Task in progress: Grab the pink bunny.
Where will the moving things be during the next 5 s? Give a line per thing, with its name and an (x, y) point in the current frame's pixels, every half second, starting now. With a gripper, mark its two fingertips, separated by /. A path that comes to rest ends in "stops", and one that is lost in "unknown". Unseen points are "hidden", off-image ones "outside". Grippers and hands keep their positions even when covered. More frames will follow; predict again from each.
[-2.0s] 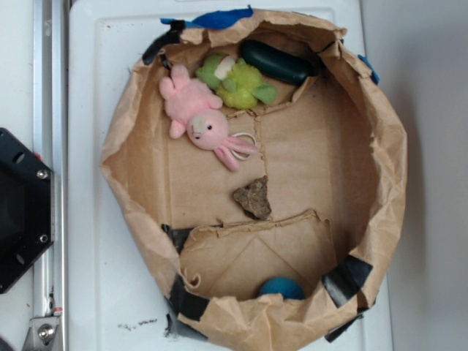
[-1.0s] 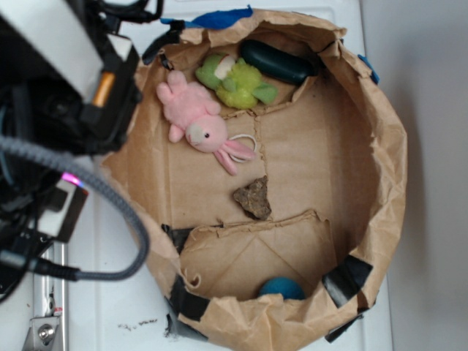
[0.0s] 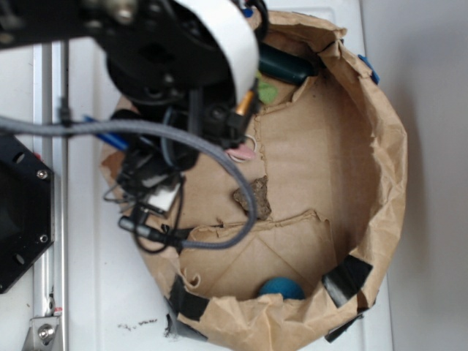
pink plush bunny: (198, 121) (198, 121) (198, 121) (198, 121) (197, 121) (198, 121) (203, 118) (199, 120) (194, 123) (221, 134) (253, 136)
robot's right gripper: (211, 99)/(177, 180) (238, 89)/(212, 157) (234, 94)/(210, 157) (233, 98)/(208, 158) (226, 95)/(201, 155) (224, 101)/(199, 158) (227, 108)/(211, 149) (225, 112)/(211, 146) (224, 118)/(209, 153) (245, 137)/(230, 172) (266, 142)/(258, 168)

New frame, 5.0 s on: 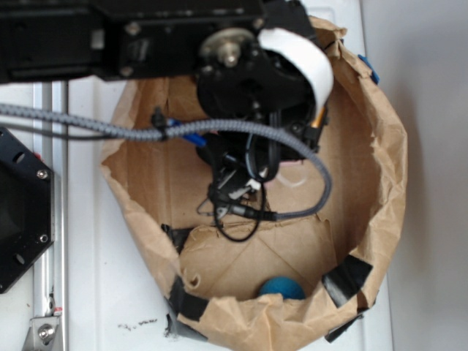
pink plush bunny: (253, 136) (272, 158) (272, 158) (272, 158) (272, 158) (272, 158) (272, 158) (273, 159) (272, 161) (269, 157) (256, 133)
robot's right gripper: (266, 142)/(258, 168) (272, 146)/(265, 170) (252, 134)/(226, 190) (253, 124)/(216, 184) (272, 120)/(232, 176) (262, 107)/(222, 158) (265, 106)/(227, 154) (268, 118)/(231, 166) (264, 131)/(237, 167) (259, 131)/(234, 165) (227, 104)/(202, 150)

